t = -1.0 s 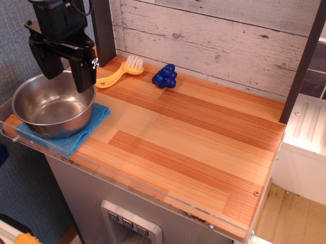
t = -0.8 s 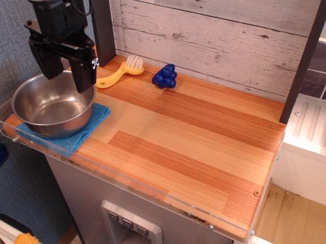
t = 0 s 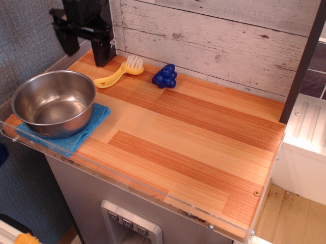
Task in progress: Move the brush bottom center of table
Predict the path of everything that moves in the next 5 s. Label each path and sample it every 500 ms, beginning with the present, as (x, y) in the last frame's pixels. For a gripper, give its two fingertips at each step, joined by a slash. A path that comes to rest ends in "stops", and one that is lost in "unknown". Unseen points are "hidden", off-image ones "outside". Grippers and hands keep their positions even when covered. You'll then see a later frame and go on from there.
yellow brush with white bristles: (121, 72) (121, 72) (121, 72) (119, 70) (122, 85) (155, 76) (179, 86) (180, 119) (172, 131) (161, 152) (159, 157)
black robot gripper: (72, 54)/(101, 65) (88, 58)/(115, 68) (104, 77)/(129, 86) (107, 78)/(122, 83) (112, 92)/(125, 97) (143, 85)/(158, 90) (166, 97)/(183, 104) (164, 130)/(182, 138) (158, 142)/(174, 149) (138, 118)/(171, 132) (87, 62)/(122, 74)

